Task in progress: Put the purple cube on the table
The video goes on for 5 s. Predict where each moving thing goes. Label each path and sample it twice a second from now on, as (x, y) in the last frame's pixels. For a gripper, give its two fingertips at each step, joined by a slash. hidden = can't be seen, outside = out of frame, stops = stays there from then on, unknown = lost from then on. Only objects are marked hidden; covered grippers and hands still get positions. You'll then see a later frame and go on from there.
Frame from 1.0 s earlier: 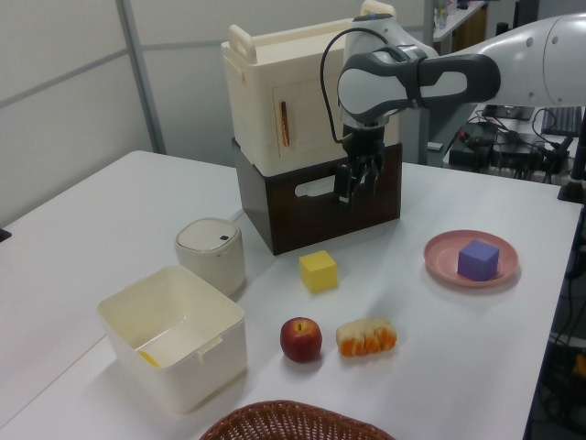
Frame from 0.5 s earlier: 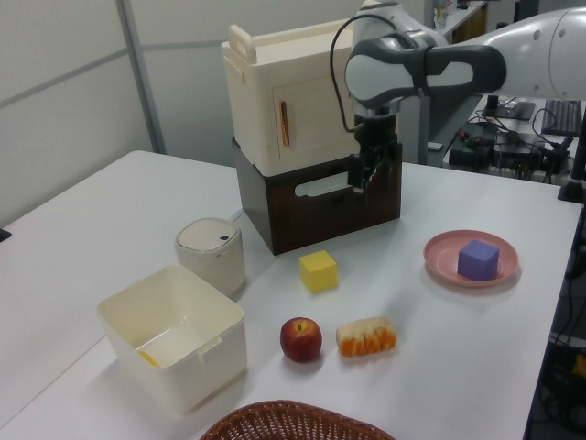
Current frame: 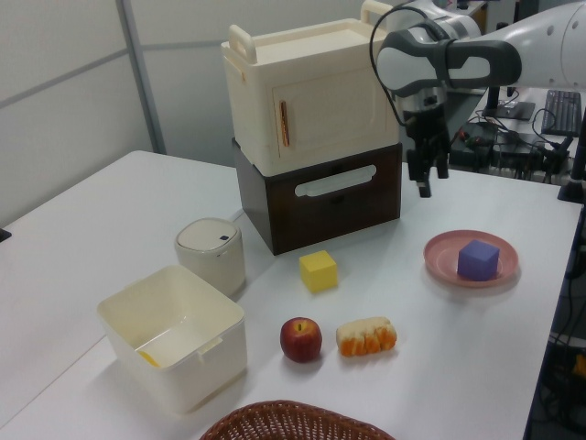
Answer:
purple cube: (478, 260) (478, 260) (478, 260) (476, 260) (472, 260) (468, 260) (468, 260) (467, 259) (465, 253) (433, 246) (367, 258)
gripper: (444, 179)/(427, 197) (478, 207)/(465, 225) (482, 236)/(470, 254) (485, 246)/(476, 261) (472, 234)/(472, 236) (461, 220)/(456, 231) (472, 230)/(463, 251) (469, 242)/(462, 260) (466, 242)/(462, 253) (437, 229)/(433, 241) (376, 240)/(362, 255)

